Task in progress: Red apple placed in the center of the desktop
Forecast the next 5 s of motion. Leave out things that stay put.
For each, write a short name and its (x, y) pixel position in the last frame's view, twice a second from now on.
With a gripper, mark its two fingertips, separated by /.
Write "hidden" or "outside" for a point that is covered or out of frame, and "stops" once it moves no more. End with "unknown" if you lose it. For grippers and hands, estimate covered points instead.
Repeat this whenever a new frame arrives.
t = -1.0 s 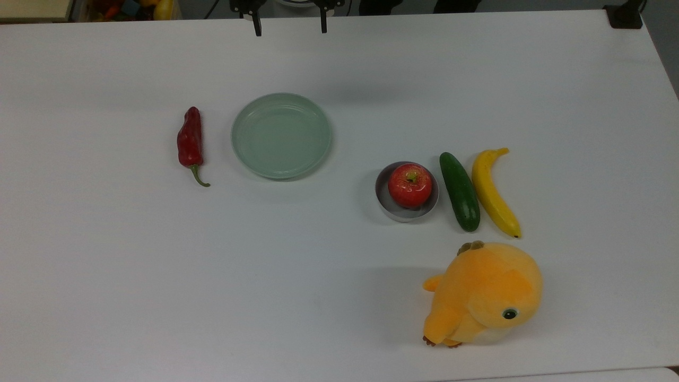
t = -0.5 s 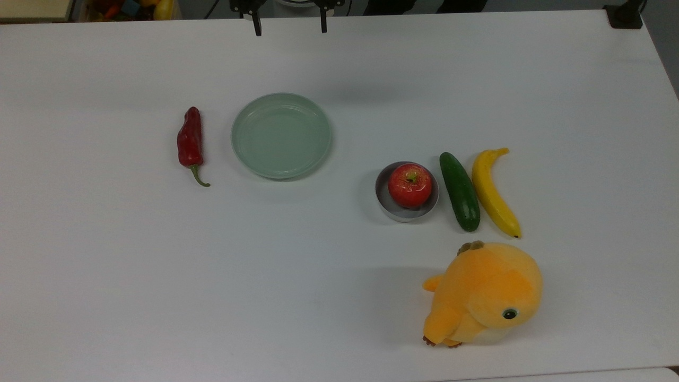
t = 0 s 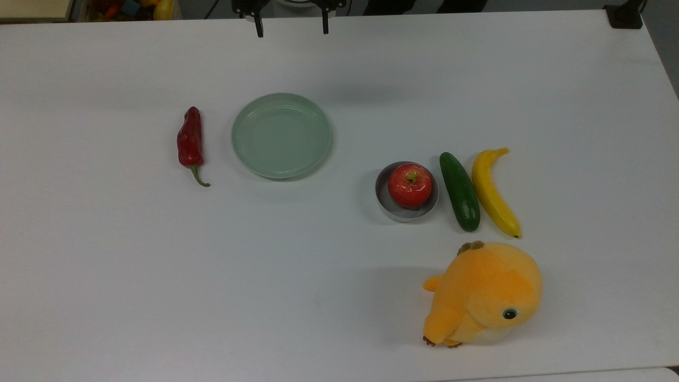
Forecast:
red apple: (411, 186) (411, 186) (411, 186) (411, 186) (411, 186) (411, 186) (411, 187) (411, 188) (411, 187) (410, 162) (376, 110)
gripper: (262, 35)/(321, 31) (281, 64)/(338, 59) (340, 121)/(394, 113) (382, 158)/(434, 149) (397, 181)/(445, 170) (400, 186)/(446, 175) (396, 188)/(442, 176) (399, 190)/(436, 181) (400, 190)/(436, 181) (397, 168)/(436, 160) (358, 117)/(402, 111)

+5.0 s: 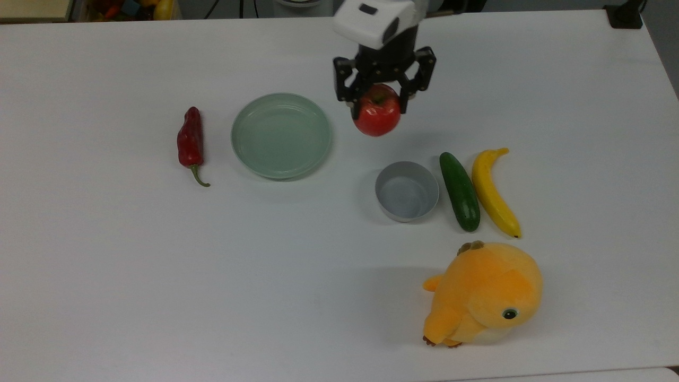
red apple: (377, 110) (326, 117) (288, 153) (277, 190) (273, 208) stops
gripper: (359, 117)/(402, 111) (306, 119)/(350, 117) (269, 157)/(311, 154) (258, 197)/(298, 195) (260, 208)/(297, 207) (255, 206)/(302, 205) (252, 193)/(303, 193) (244, 108)/(300, 110) (242, 24)/(299, 31) outside (242, 11)/(302, 10)

